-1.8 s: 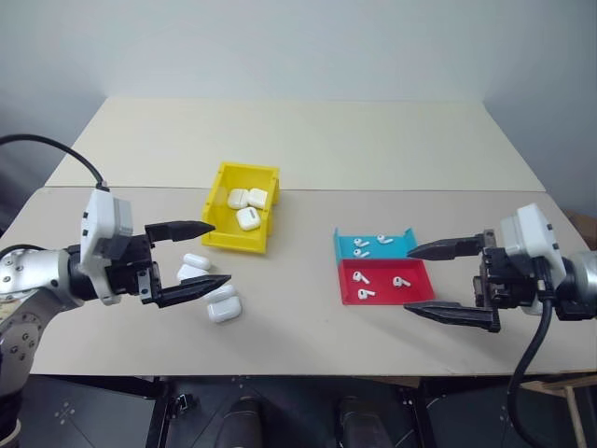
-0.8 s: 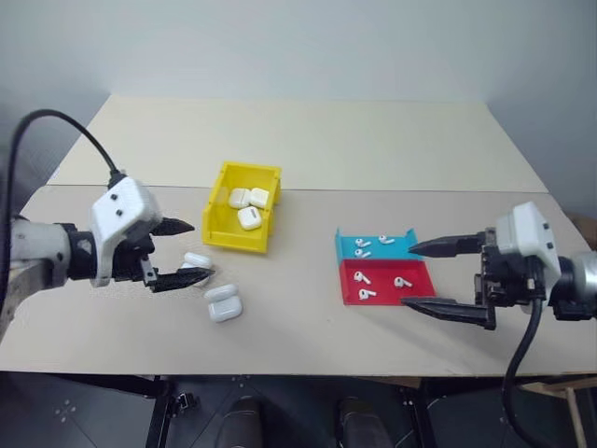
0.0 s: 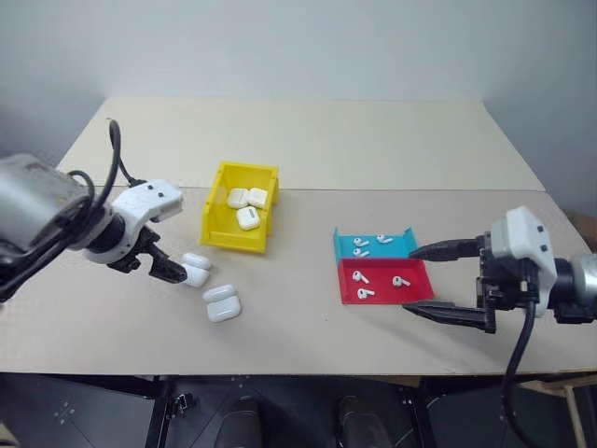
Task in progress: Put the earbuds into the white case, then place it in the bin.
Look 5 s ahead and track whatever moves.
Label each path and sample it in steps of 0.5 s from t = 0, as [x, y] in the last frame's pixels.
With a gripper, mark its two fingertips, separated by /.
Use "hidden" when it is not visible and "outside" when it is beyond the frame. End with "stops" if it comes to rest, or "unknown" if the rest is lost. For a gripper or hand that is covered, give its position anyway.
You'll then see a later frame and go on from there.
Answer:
white earbud case: [193, 270] [193, 270] [193, 270] [194, 270] [194, 270] [178, 196] [233, 163] [263, 210] [281, 222] [291, 230] [293, 235]
left gripper: [172, 259]/[187, 276] [186, 257]/[202, 279] [189, 259]/[208, 282] [188, 262]/[210, 282] [186, 263]/[209, 280] [174, 193]/[201, 207] [238, 147]/[258, 186] [279, 191]/[282, 242] [300, 202]/[300, 253] [309, 211]/[309, 262] [311, 217]/[311, 268]
right gripper: [408, 255]/[401, 305] [415, 251]/[411, 302] [420, 247]/[415, 298] [420, 247]/[416, 298] [419, 248]/[415, 300] [415, 244]/[408, 292] [402, 240]/[393, 289] [393, 231]/[384, 278] [397, 252]/[393, 279] [396, 265]/[395, 285] [393, 272]/[393, 287]

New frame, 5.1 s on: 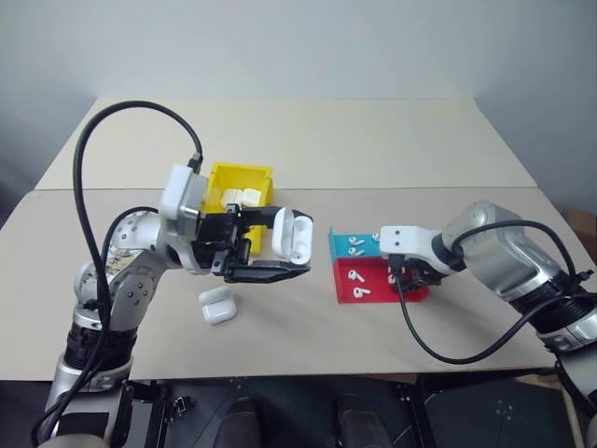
white earbud case: [293, 236] [293, 234] [309, 220] [326, 209] [335, 210] [332, 209] [327, 206] [311, 206] [298, 207] stops
white earbud: [396, 279] [394, 258] [383, 197] [357, 175] [341, 190] [340, 197] [334, 198] [318, 197] [304, 199] [299, 198] [299, 197]
left gripper: [312, 217]/[311, 269] [312, 215]/[311, 266] [325, 204]/[326, 251] [339, 196]/[342, 240] [347, 198]/[351, 242] [345, 196]/[349, 240] [339, 194]/[343, 238] [324, 193]/[329, 236] [312, 194]/[317, 236] [307, 193]/[312, 236] [307, 192]/[312, 234]
right gripper: [392, 273]/[393, 287] [391, 253]/[389, 264] [379, 192]/[374, 203] [353, 168]/[347, 181] [338, 182]/[331, 198] [354, 171]/[341, 198] [394, 146]/[376, 183] [366, 194]/[363, 220] [348, 225]/[354, 245] [350, 232]/[350, 247] [347, 233]/[346, 248]

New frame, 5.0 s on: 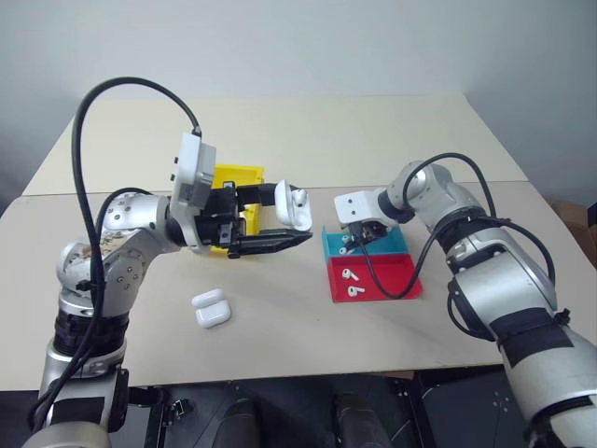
white earbud case: [294, 206] [294, 206] [297, 200] [310, 199] [324, 198] [328, 197] [325, 195] [337, 197] [350, 199] [341, 196] [311, 176]
white earbud: [299, 197] [299, 197] [304, 190] [318, 190] [331, 189] [335, 187] [332, 184] [344, 187] [356, 189] [358, 195] hidden
white earbud: [350, 240] [349, 238] [364, 194] [354, 197] [344, 200] [338, 202] [334, 204] [346, 206] [359, 208] [360, 212] hidden
left gripper: [307, 192]/[312, 234] [307, 192]/[312, 235] [311, 186]/[316, 230] [324, 186]/[330, 229] [338, 186]/[343, 229] [342, 185]/[347, 228] [339, 183]/[343, 225] [350, 185]/[355, 226] [362, 187]/[367, 226] [348, 182]/[356, 221] [309, 162]/[326, 198]
right gripper: [347, 233]/[346, 248] [346, 233]/[347, 243] [361, 189]/[358, 200] [352, 188]/[348, 199] [344, 186]/[338, 199] [338, 187]/[331, 208] [333, 191]/[324, 230] [324, 183]/[319, 208] [316, 175]/[314, 186] [344, 177]/[342, 183] [400, 168]/[398, 174]

